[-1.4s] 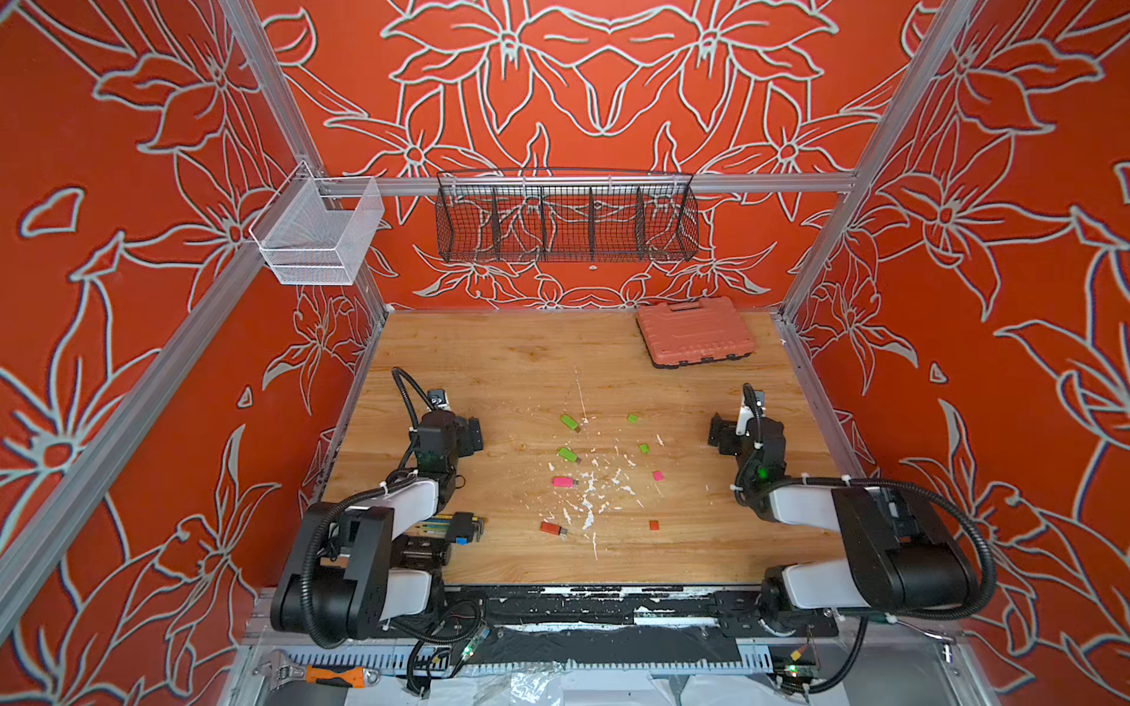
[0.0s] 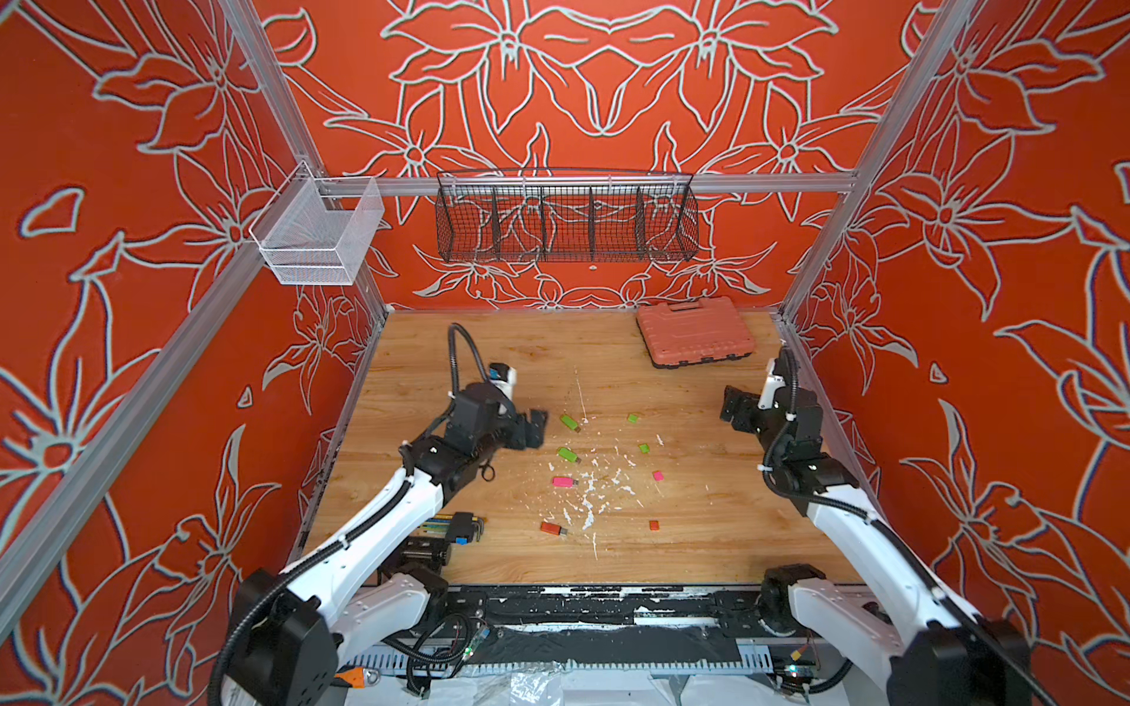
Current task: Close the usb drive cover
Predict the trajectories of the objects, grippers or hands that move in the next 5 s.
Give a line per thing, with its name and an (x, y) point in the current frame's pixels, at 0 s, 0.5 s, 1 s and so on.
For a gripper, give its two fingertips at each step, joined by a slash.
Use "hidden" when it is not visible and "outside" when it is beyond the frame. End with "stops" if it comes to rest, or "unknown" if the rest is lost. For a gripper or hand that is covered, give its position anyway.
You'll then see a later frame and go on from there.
left gripper: (526, 418)/(546, 415) (541, 464)/(559, 456) (555, 509)/(572, 498) (566, 546)/(581, 531) (560, 548)/(575, 531) (554, 551)/(569, 531) (554, 549)/(566, 531) (553, 547)/(563, 531) (551, 538)/(560, 526) stops
right gripper: (726, 392)/(743, 395) (717, 418)/(732, 415) (708, 445)/(721, 434) (700, 466)/(711, 450) (695, 467)/(706, 451) (690, 468)/(701, 452) (669, 491)/(684, 482) (648, 514)/(667, 512) (643, 531)/(660, 524) (629, 524)/(650, 521) (627, 521)/(648, 517)

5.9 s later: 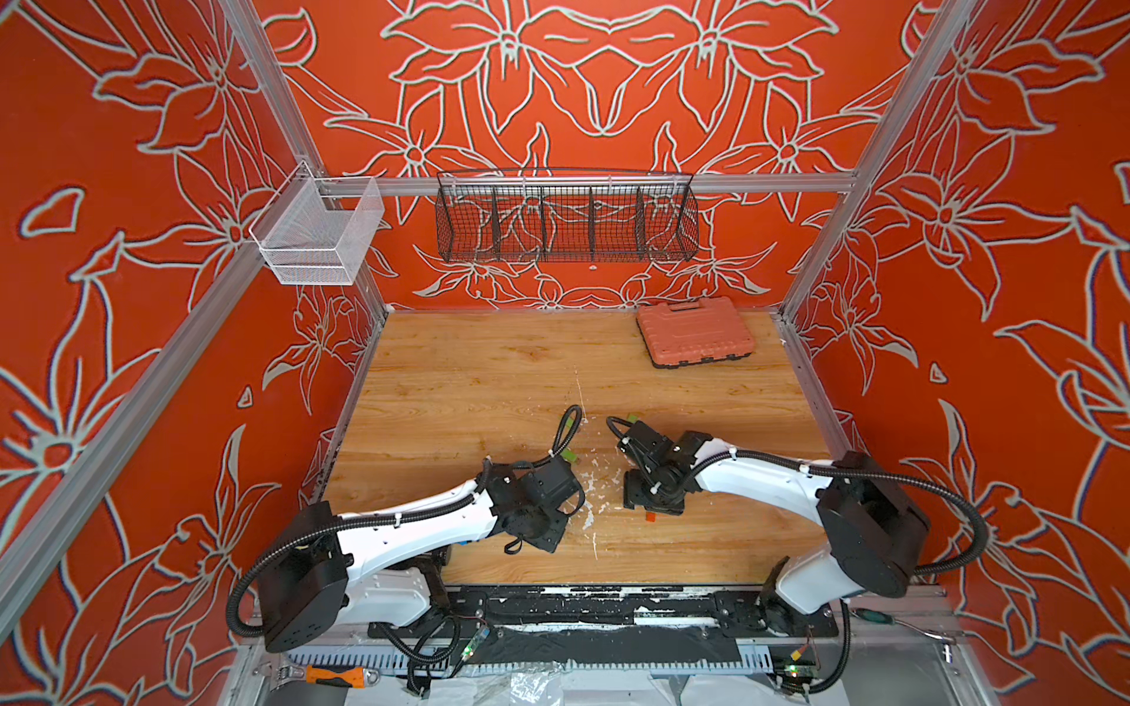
orange usb drive: hidden hidden hidden hidden hidden (590, 459) (611, 445) stops
orange usb cap: (650, 515) hidden hidden hidden hidden hidden (616, 413) stops
left gripper: (549, 535)/(554, 526) (549, 535)/(554, 526) (549, 535)/(554, 526) (550, 532)/(555, 523) (551, 529)/(556, 521) (590, 473)/(590, 468) (611, 461)/(611, 455) stops
right gripper: (634, 505)/(659, 510) (641, 515)/(657, 515) (643, 514)/(653, 514) (643, 514)/(652, 514) (643, 514)/(652, 514) (630, 413)/(632, 409) (613, 413)/(614, 408) (616, 420)/(618, 415) stops

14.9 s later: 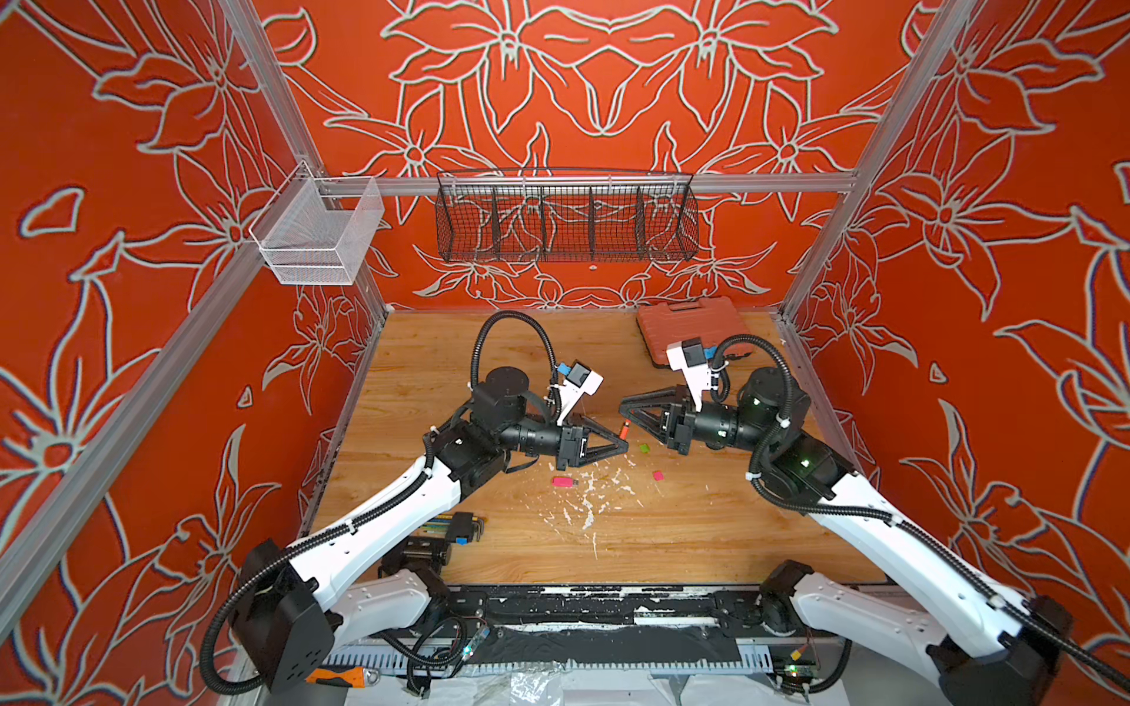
right gripper: (620, 409)/(621, 402) (622, 411)/(624, 404) (623, 411)/(624, 404) (624, 408)/(626, 401) (630, 401)/(634, 394) (640, 415)/(649, 396) (643, 402)/(653, 385) (635, 399)/(642, 388) (633, 400)/(637, 393) (627, 397)/(631, 392) (620, 392)/(623, 387)

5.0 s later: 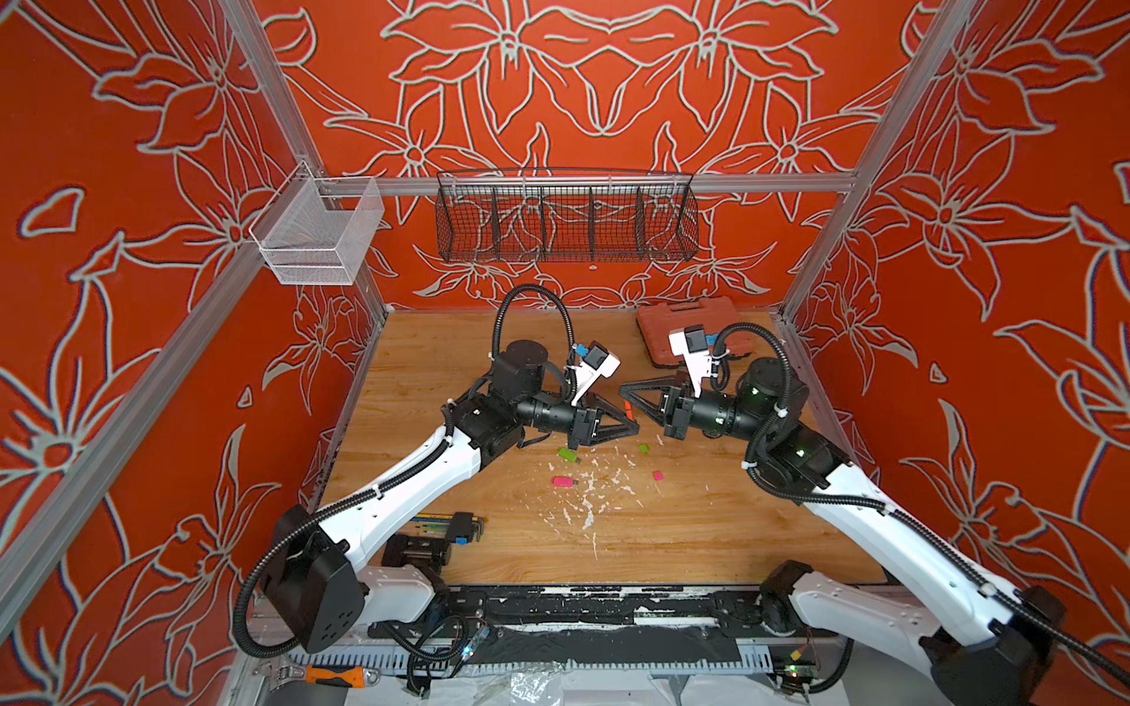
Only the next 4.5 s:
orange usb drive: (630, 415) (601, 401) (572, 422) hidden (516, 501) stops
orange usb cap: (627, 404) (599, 390) (570, 413) hidden (517, 491) stops
left gripper: (639, 431)/(637, 425) (610, 416)/(609, 411) (553, 464)/(556, 461) (511, 501)/(526, 499) (538, 491)/(559, 483) (583, 488)/(599, 474) (581, 496)/(597, 480) (570, 501)/(584, 484) (564, 497)/(576, 481) (563, 493)/(571, 480)
right gripper: (620, 392)/(623, 387) (639, 421)/(642, 414) (656, 429)/(659, 423) (660, 439)/(664, 434) (664, 441)/(668, 436) (670, 447)/(674, 442) (673, 453)/(676, 448) (671, 456)/(674, 450) (669, 460)/(673, 455) (671, 471)/(676, 461)

